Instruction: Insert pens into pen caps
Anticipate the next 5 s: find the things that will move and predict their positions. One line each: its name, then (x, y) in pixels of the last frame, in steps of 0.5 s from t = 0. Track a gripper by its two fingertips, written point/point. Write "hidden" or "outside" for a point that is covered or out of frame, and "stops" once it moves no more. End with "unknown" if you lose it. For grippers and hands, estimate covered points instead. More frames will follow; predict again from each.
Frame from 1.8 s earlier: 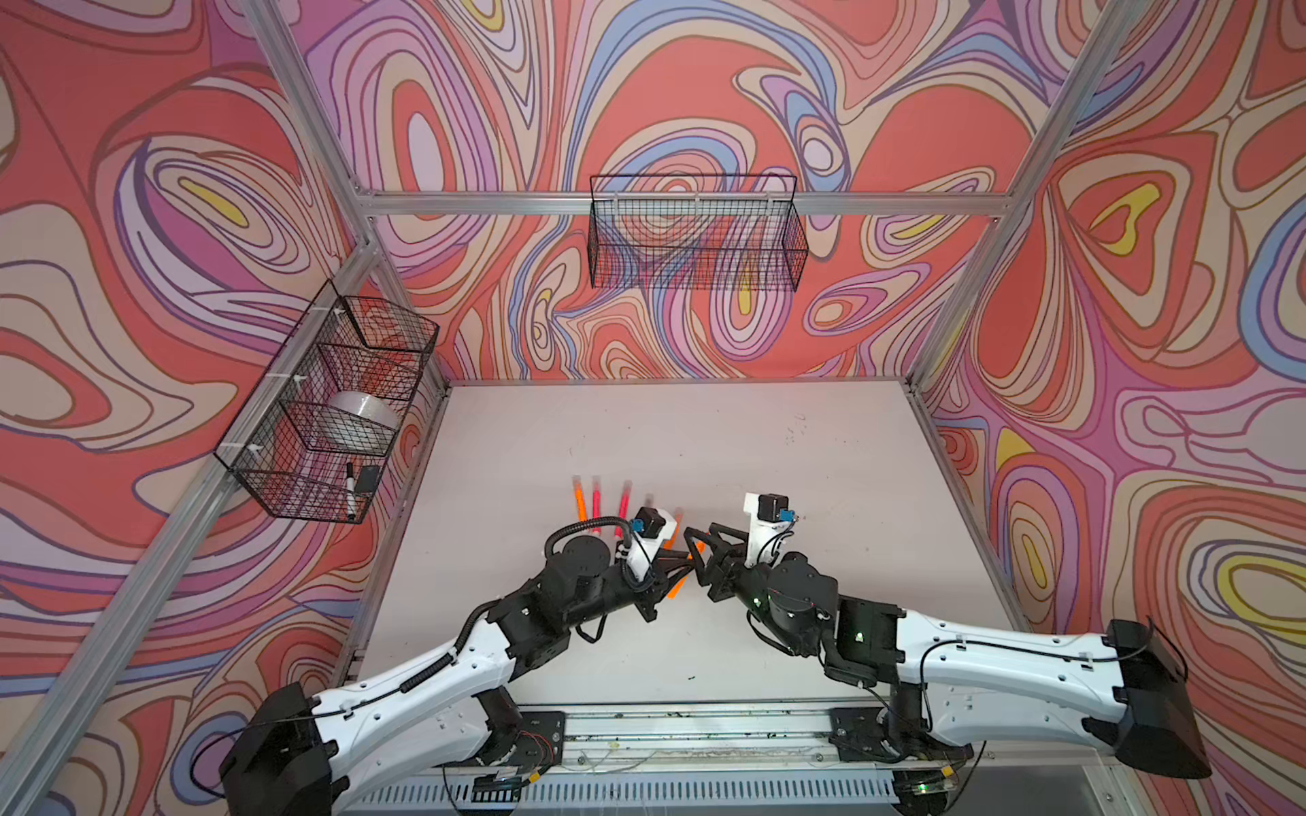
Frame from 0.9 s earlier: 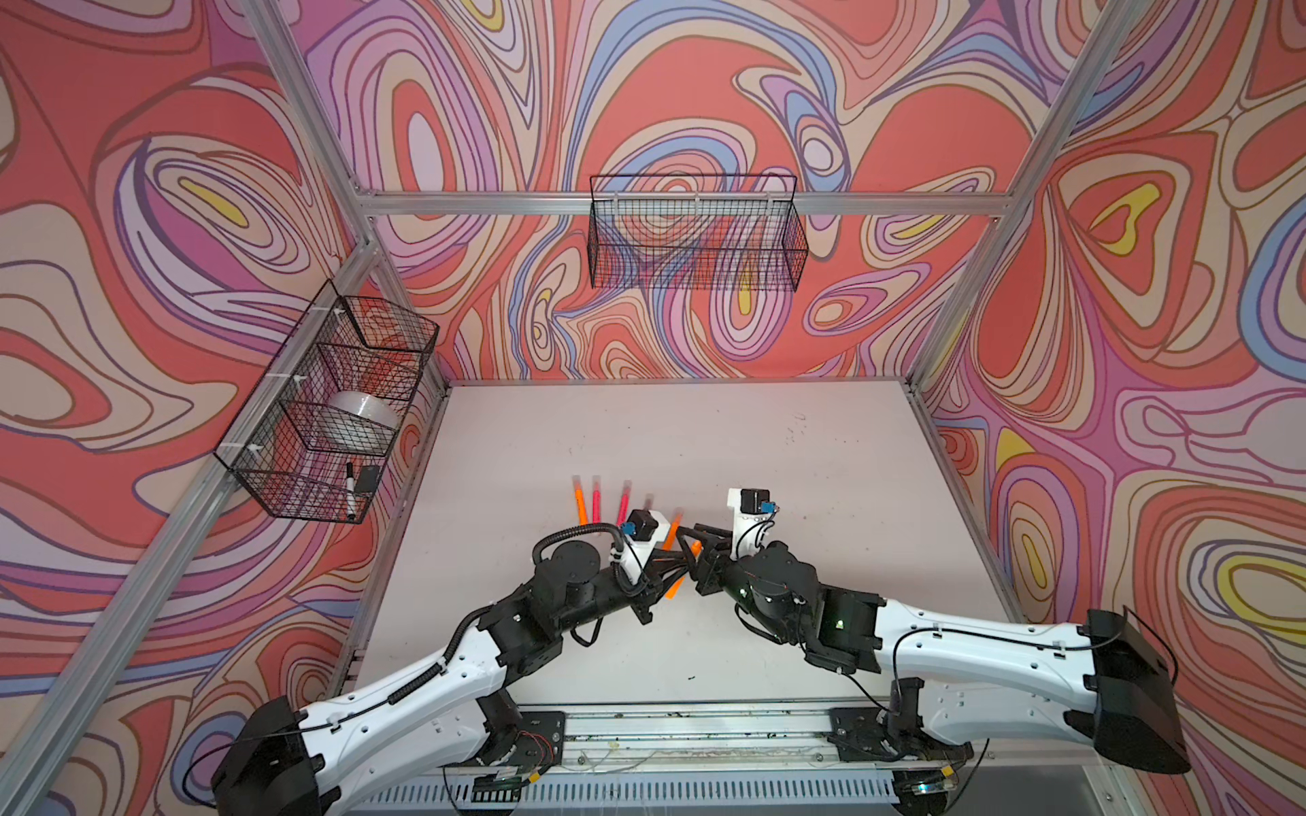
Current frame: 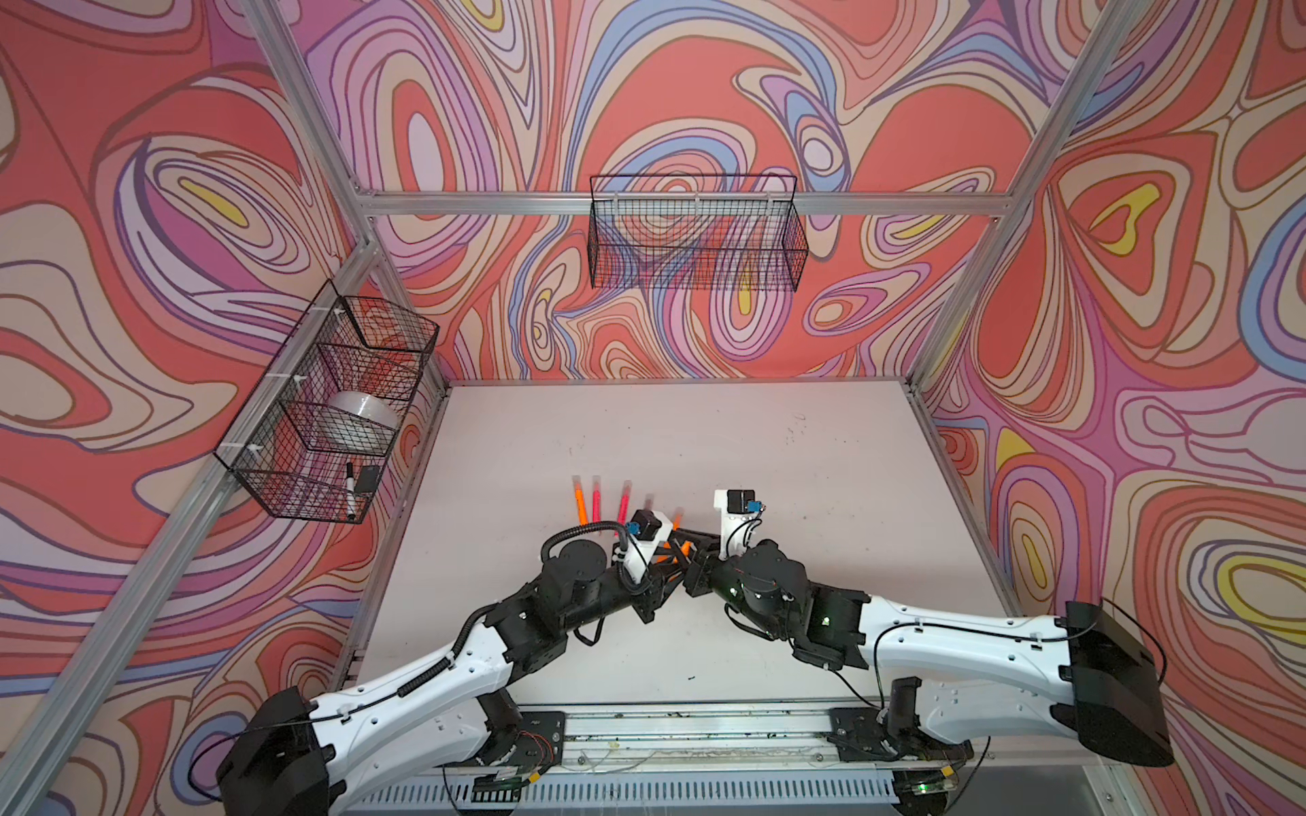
orange pen: (675, 569) (665, 569) (656, 557) (646, 545) (637, 532) stops
robot's left gripper: (683, 555)/(693, 567) (682, 553)/(688, 559) (643, 524)/(649, 526) (643, 524)/(649, 527) (644, 528)/(650, 530) (645, 530)/(651, 533) stops
robot's right gripper: (669, 533)/(673, 532) (658, 533)/(675, 531) (705, 528)/(728, 528) (747, 530)/(775, 534) (754, 553)/(760, 555) (752, 561)/(753, 561) (755, 550)/(756, 550) (756, 539)/(757, 539) (754, 530)/(759, 532) (747, 514)/(756, 517) (741, 522)/(751, 524)

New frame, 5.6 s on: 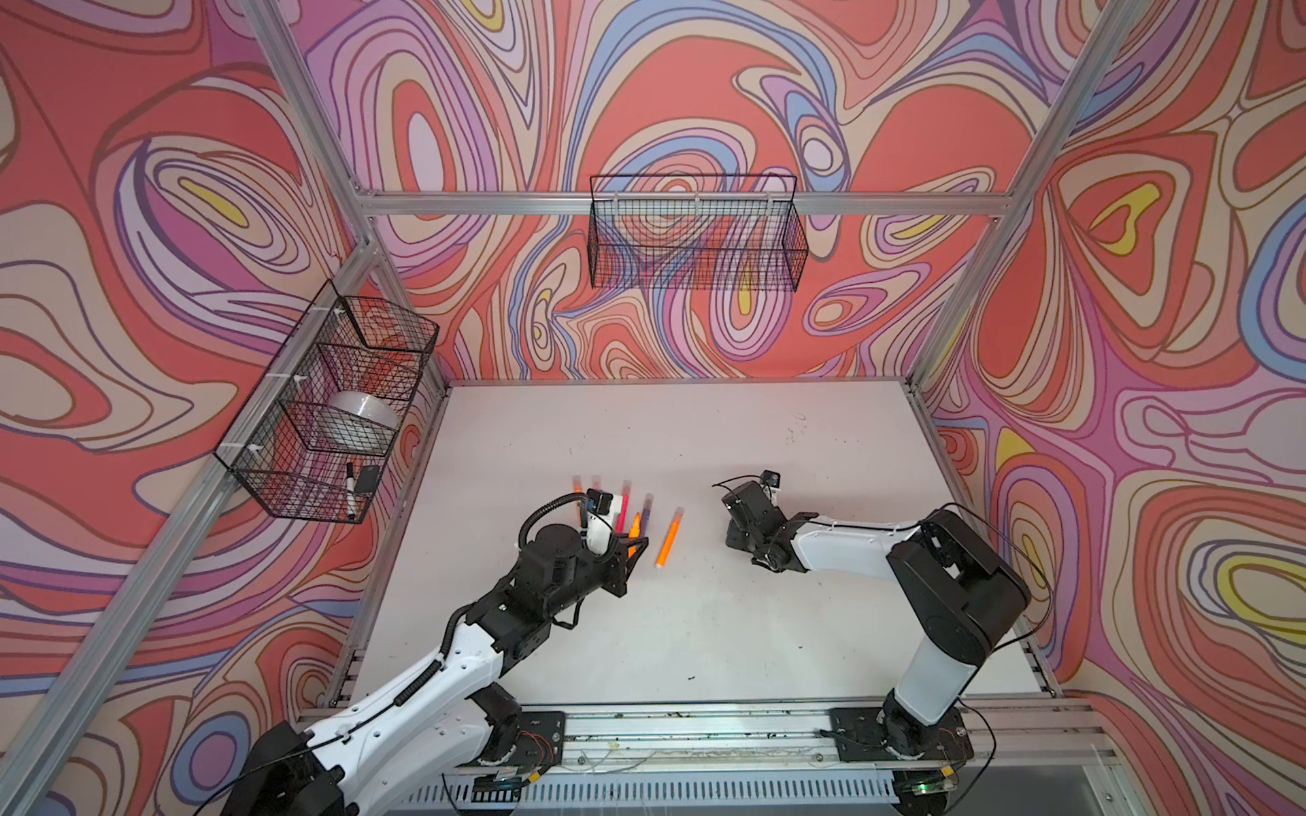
orange pen: (633, 539) (633, 539) (641, 557) (654, 563) (668, 569) stops
translucent pen cap: hidden hidden hidden hidden (696, 504) (691, 506) (684, 507) (681, 508) (679, 511) (678, 519) (678, 526)
robot's left gripper: (640, 538)/(646, 541) (640, 539)/(646, 541) (653, 547)/(658, 551) (685, 566)/(690, 570) (689, 564)/(693, 568) (687, 552)/(693, 555) stops
robot's right gripper: (743, 527)/(750, 529) (742, 525)/(747, 526) (748, 506)/(752, 508) (727, 491)/(731, 492) (701, 494)/(704, 494) (689, 507)/(692, 506) (683, 500)/(686, 500) (676, 504)/(679, 504) (680, 507)/(683, 507) (679, 514)/(682, 514) (677, 525)/(682, 524)

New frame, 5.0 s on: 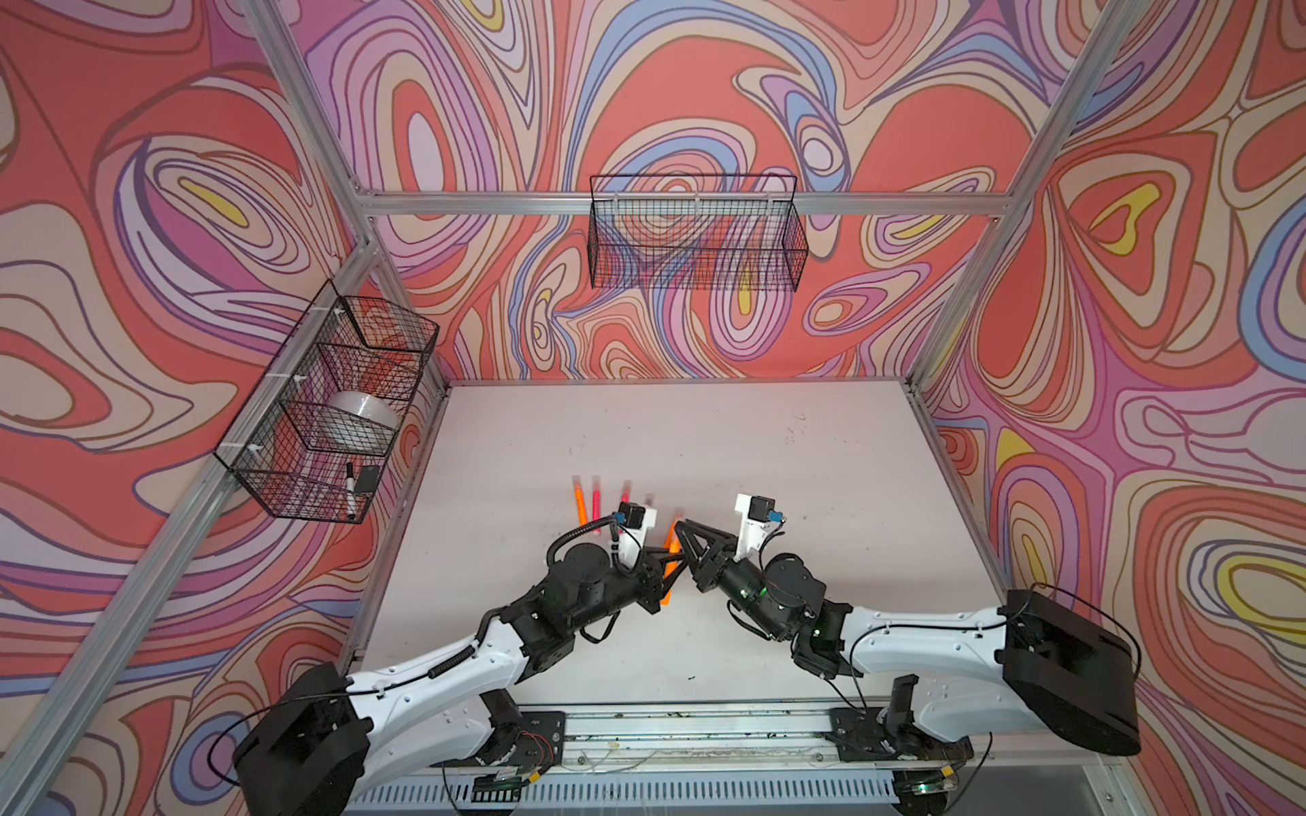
robot's left gripper: (683, 553)/(688, 556) (680, 544)/(685, 547) (686, 548)/(691, 554) (687, 549)/(691, 555) (686, 549)/(691, 555) (687, 549)/(691, 555) (685, 552)/(689, 558) (681, 552)/(684, 559) (664, 542)/(669, 548) (657, 540)/(663, 545) (669, 528)/(674, 533)
robot's right gripper: (677, 525)/(682, 524) (692, 524)/(709, 519) (672, 509)/(689, 505) (668, 517)/(678, 513) (667, 520)/(681, 514) (669, 515)/(677, 512) (669, 520)/(673, 519) (662, 522)/(665, 519) (655, 515)/(658, 514) (655, 515)/(658, 515) (651, 533)/(676, 528)

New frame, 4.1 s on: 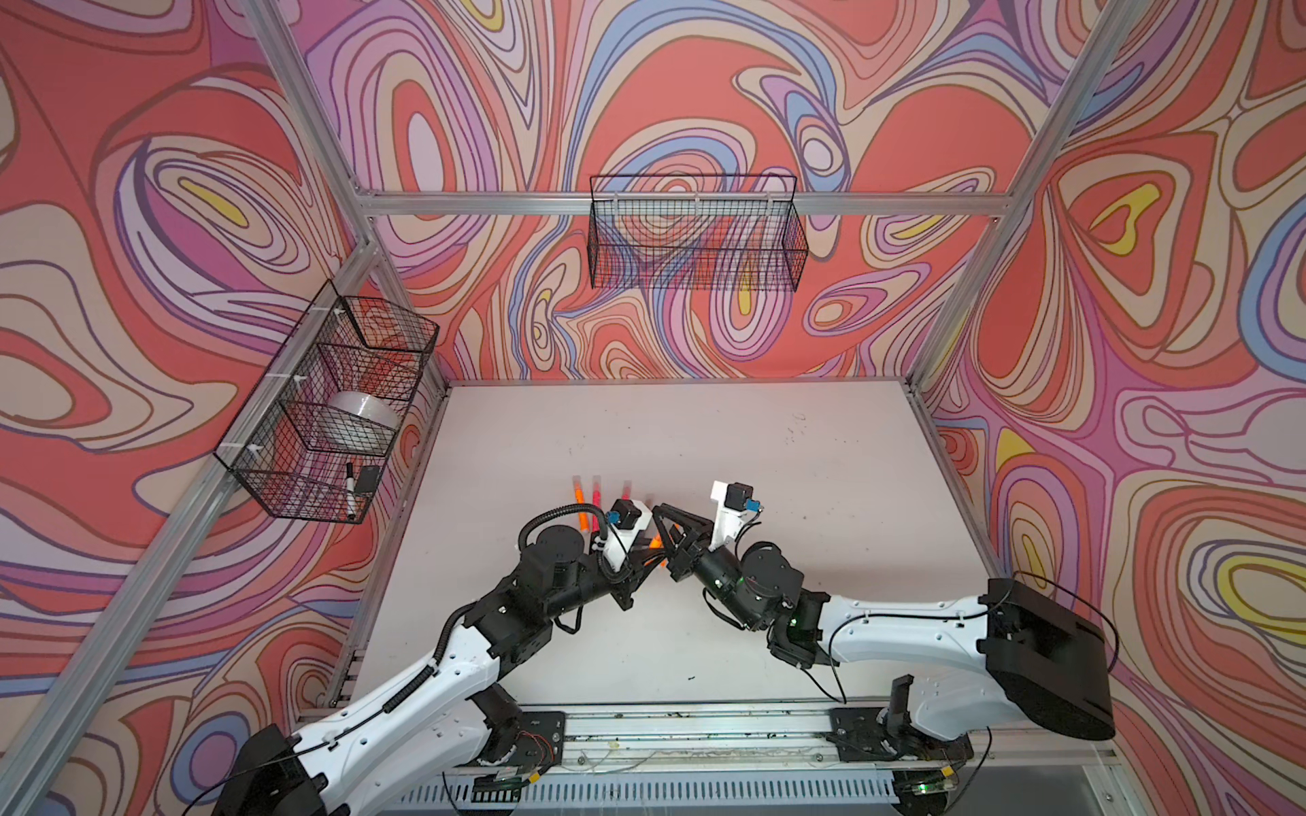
orange pen: (645, 555) (650, 552) (656, 549) (682, 541) (691, 558) stops
translucent pen cap: (655, 516) (661, 523) (666, 529) (692, 521) hidden hidden hidden (708, 530) stops
robot's left gripper: (661, 541)/(666, 546) (659, 541)/(664, 547) (671, 532)/(677, 537) (688, 540)/(693, 543) (698, 555)/(704, 557) (699, 547)/(714, 551) (678, 499)/(723, 512) (524, 470)/(578, 467) (494, 509)/(544, 506) (489, 496)/(539, 491) (490, 497)/(540, 491)
robot's right gripper: (653, 513)/(656, 512) (656, 515)/(660, 515) (657, 535)/(686, 529) (728, 537)/(766, 537) (755, 537)/(795, 540) (754, 537)/(797, 540) (743, 504)/(800, 504) (720, 430)/(778, 419) (783, 490)/(827, 478) (823, 474)/(868, 475) (822, 473)/(867, 474)

